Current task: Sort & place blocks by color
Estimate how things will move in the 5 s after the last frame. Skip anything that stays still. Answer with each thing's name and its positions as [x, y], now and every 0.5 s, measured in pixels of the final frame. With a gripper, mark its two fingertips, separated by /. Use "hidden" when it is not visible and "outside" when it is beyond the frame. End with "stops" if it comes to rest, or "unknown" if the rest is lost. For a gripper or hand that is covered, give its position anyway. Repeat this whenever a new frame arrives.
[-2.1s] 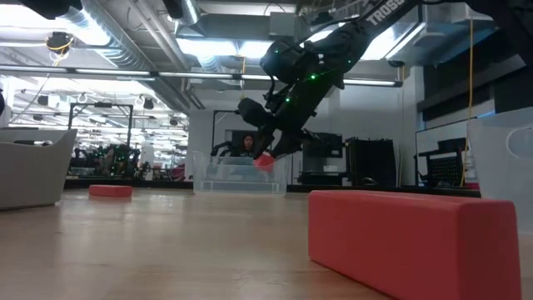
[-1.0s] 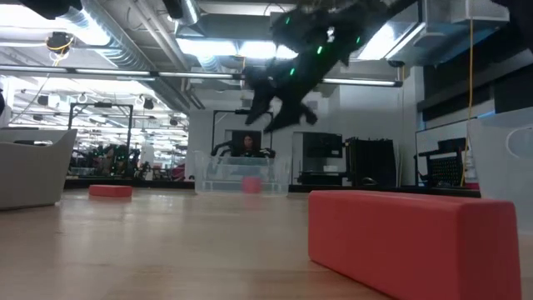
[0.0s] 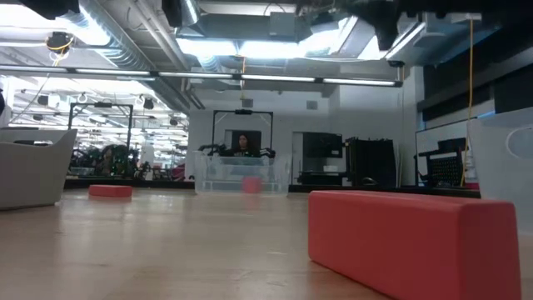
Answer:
robot's left gripper: outside [220, 10]/outside [220, 9]/outside [166, 93]/[159, 88] [128, 143]/[112, 144] [125, 172]/[107, 173] [129, 182]/[111, 183] [126, 183]/[107, 184] [125, 188]/[104, 189] [123, 196]/[101, 197] [121, 193]/[114, 194]
robot's right gripper: outside/[340, 8] outside outside outside outside outside stops

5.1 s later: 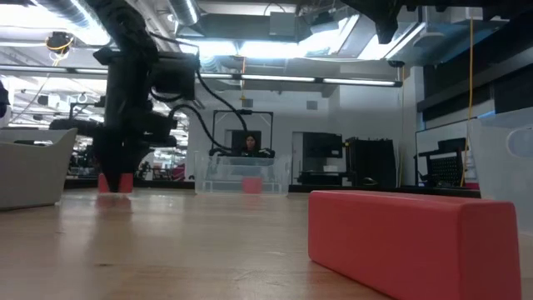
red block: [115, 182] [180, 123] [237, 11] [243, 1] [245, 2] [244, 44] [238, 107] [235, 136] [231, 164] [234, 182] [236, 187]
robot's left gripper: [125, 191]/[120, 191] [189, 130]/[187, 129] outside outside outside [251, 36]/[253, 34] [246, 124]/[248, 123] [240, 169]/[242, 169] [238, 170]/[241, 171] [237, 168]/[243, 171] [257, 102]/[263, 98]
robot's right gripper: outside outside outside outside outside outside outside/[340, 0] outside/[341, 13] stops

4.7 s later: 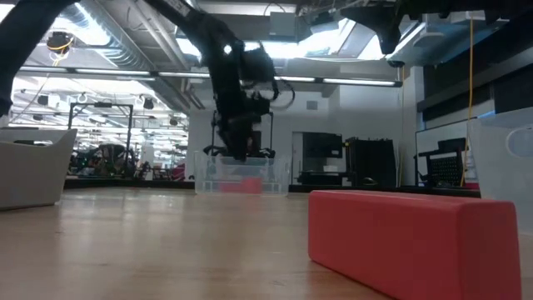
red block: [413, 246] [413, 246] [413, 246] [413, 246] [413, 246] [413, 246] [413, 246] [413, 246] [409, 244] [404, 243] [368, 230]
robot's left gripper: [237, 158]/[242, 160] [267, 47]/[271, 38] outside outside outside outside outside outside [208, 0]/outside stops
robot's right gripper: outside/[341, 13] outside/[341, 15] outside/[341, 15] outside/[341, 15] outside/[343, 19] outside/[373, 25] [329, 65]/[390, 110] [330, 143]/[407, 179] [331, 189]/[415, 223] [359, 201]/[424, 221] [348, 205]/[398, 215]

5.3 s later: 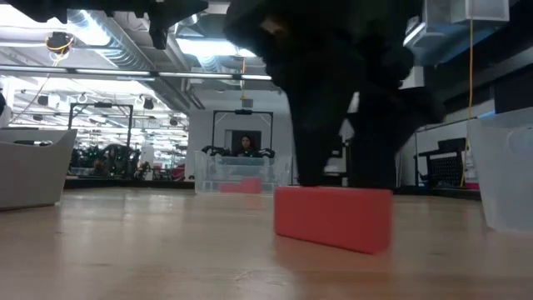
red block: [333, 218] [306, 207] [306, 207] [306, 207] [306, 207] [306, 207] [306, 206] [339, 172] [373, 111] [365, 56] [342, 11]
robot's right gripper: [314, 201]/[358, 208] [273, 144]/[307, 152] [270, 119]/[311, 136] [277, 149]/[319, 162] [283, 173]/[324, 184] [295, 212]/[335, 215] [304, 215]/[335, 216] [347, 166]/[362, 167] [397, 134]/[402, 142] [352, 20]/[350, 41] [341, 7]/[339, 27]

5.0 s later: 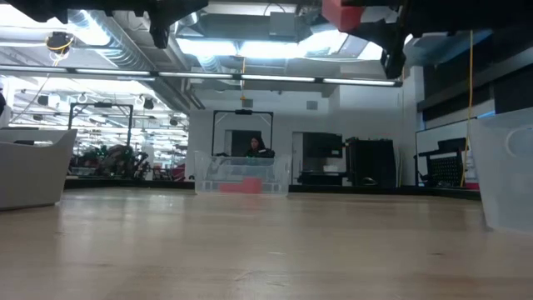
red block: [342, 11] [325, 32] [278, 96] [269, 151] [271, 163] [275, 186] stops
robot's left gripper: [209, 1]/outside outside outside outside outside outside outside outside outside outside [135, 7]/[135, 7]
robot's right gripper: [341, 7]/[339, 27] [324, 29]/[326, 45] [267, 96]/[274, 103] [266, 155]/[275, 161] [260, 150]/[276, 160] [257, 117]/[274, 131] [314, 39]/[319, 59] outside stops

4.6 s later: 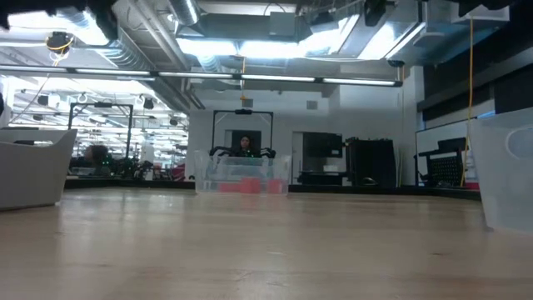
robot's left gripper: outside [139, 22]/[139, 22] [142, 43]/[142, 43] stops
robot's right gripper: outside outside outside outside outside [432, 26]/[432, 26] [442, 60]/[442, 60] [447, 68]/[445, 70] stops

